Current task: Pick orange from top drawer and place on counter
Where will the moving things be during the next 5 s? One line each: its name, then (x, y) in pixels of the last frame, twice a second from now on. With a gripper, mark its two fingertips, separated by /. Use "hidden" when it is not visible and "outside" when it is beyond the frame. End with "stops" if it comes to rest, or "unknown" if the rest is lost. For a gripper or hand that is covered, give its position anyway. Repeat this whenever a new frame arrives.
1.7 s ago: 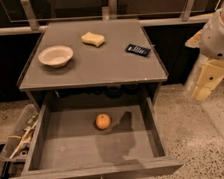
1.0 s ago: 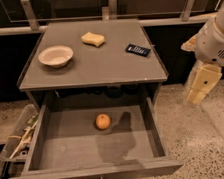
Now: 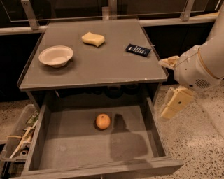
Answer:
robot gripper: (159, 62)/(161, 119) (157, 63)/(155, 120) (144, 69)/(141, 124) (131, 76)/(126, 129) (126, 80)/(120, 129) (123, 85)/(118, 132) (120, 91)/(116, 135) (117, 96)/(113, 138) (114, 98)/(110, 138) (111, 98)/(105, 136) (107, 99)/(100, 136)

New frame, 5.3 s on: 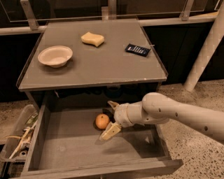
orange: (103, 121) (103, 121) (103, 121) (102, 122) (102, 121) (105, 117) (110, 110) (114, 95) (117, 82) (116, 72) (115, 63)
robot gripper: (108, 102)/(100, 139) (107, 106)/(100, 139) (103, 112)/(99, 130) (102, 113)/(99, 129) (103, 113)/(99, 128) (106, 108)/(102, 124) (109, 100)/(107, 117) (114, 84)/(112, 104) (115, 70)/(115, 91) (115, 60)/(114, 80) (115, 52)/(112, 71)

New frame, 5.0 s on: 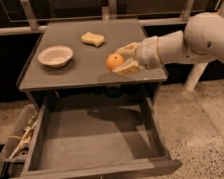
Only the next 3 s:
orange: (115, 63) (116, 54) (115, 51) (113, 54) (111, 56) (110, 56) (110, 57)
robot gripper: (115, 52)/(112, 71) (116, 44)/(112, 61) (117, 42)/(112, 57) (114, 45)/(109, 60) (113, 47)/(107, 60) (112, 47)/(107, 61) (111, 48)/(106, 63)

